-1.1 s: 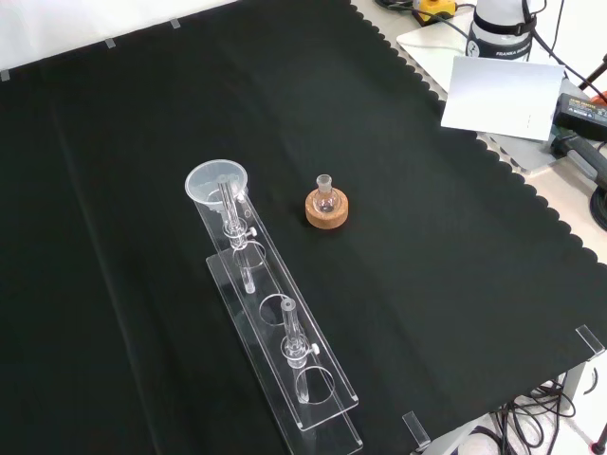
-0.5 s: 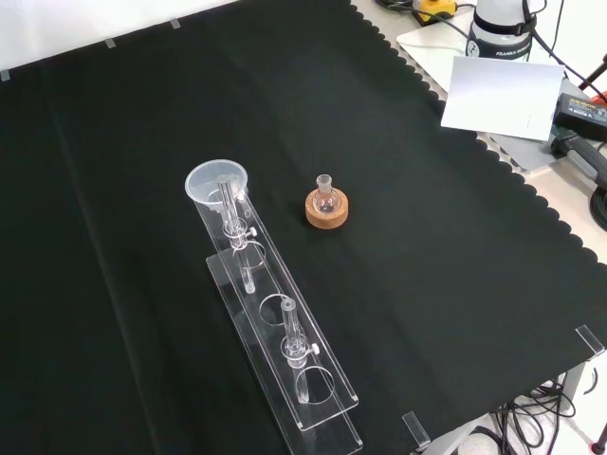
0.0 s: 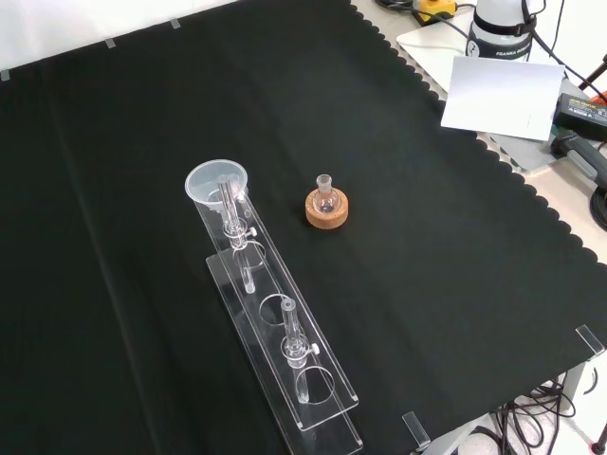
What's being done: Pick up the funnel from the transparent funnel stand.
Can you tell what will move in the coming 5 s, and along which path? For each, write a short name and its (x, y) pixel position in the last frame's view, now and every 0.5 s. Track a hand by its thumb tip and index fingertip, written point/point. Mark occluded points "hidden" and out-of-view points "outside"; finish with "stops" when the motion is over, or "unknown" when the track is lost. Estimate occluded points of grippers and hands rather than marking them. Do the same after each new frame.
translucent plastic funnel: (216, 187) (216, 187) (216, 187) (216, 187) (216, 187) (216, 187) (216, 187) (216, 187) (216, 187) (217, 187) (220, 172)
five-fingered robot hand: outside outside outside (272, 98)/(194, 83) (273, 142)/(175, 127) (262, 176)/(163, 169) (258, 193)/(162, 189) (257, 199)/(165, 197) (256, 201)/(169, 199) (256, 201)/(173, 199) (255, 191)/(175, 178)

